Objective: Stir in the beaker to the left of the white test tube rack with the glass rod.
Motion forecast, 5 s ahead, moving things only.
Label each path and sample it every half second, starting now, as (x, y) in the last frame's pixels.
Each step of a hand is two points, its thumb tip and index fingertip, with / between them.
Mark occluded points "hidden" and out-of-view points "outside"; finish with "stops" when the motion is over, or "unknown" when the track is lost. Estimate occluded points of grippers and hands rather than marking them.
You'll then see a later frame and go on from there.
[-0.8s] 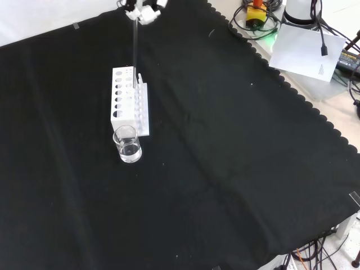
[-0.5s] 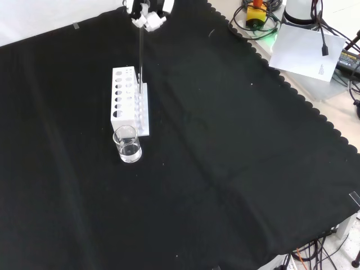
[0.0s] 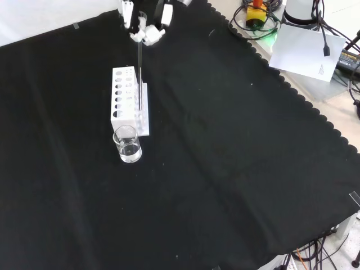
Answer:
glass rod: (140, 65) (133, 91) (123, 95) (116, 97) (121, 110) (121, 118) (118, 115) (121, 114) (125, 116) (126, 118) (121, 114)
five-fingered robot hand: (143, 35)/(136, 37) (135, 63)/(127, 65) (124, 69)/(117, 71) (116, 70)/(108, 73) (121, 88)/(114, 91) (121, 99)/(113, 102) (118, 96)/(110, 99) (121, 94)/(113, 98) (126, 95)/(118, 98) (127, 100)/(119, 103) (122, 94)/(114, 98)

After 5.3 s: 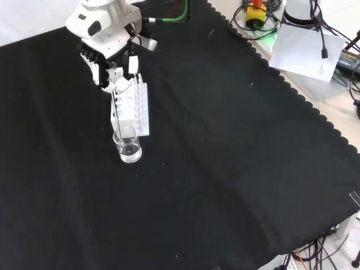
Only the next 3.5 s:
glass rod: (115, 107) (124, 109) (125, 118) (121, 114) (124, 110) (128, 115) (122, 112) (120, 107)
five-fingered robot hand: (115, 86)/(107, 89) (124, 86)/(116, 89) (126, 98)/(118, 101) (122, 93)/(114, 96) (124, 88)/(116, 92) (129, 95)/(122, 99) (122, 90)/(114, 93) (119, 84)/(111, 87)

